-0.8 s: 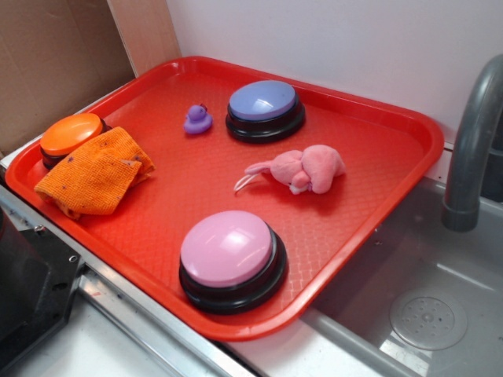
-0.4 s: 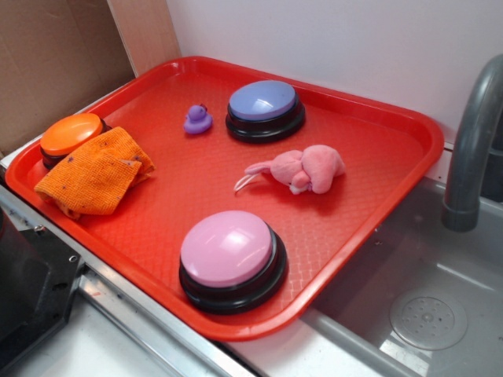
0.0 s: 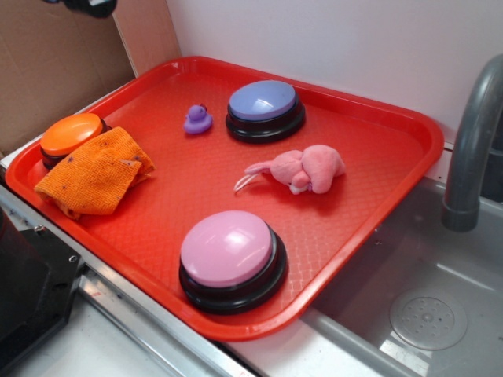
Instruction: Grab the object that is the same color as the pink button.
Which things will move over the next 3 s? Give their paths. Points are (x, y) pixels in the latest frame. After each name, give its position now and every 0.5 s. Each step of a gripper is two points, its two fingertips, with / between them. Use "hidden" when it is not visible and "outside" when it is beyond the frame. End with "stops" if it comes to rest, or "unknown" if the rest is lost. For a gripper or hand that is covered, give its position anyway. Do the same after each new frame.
robot's right gripper: (65, 7)/(104, 18) (171, 28)/(205, 43) (275, 76)/(296, 109) (323, 116)/(318, 157) (302, 148)/(297, 187) (302, 168)/(297, 205) (285, 159)/(284, 182)

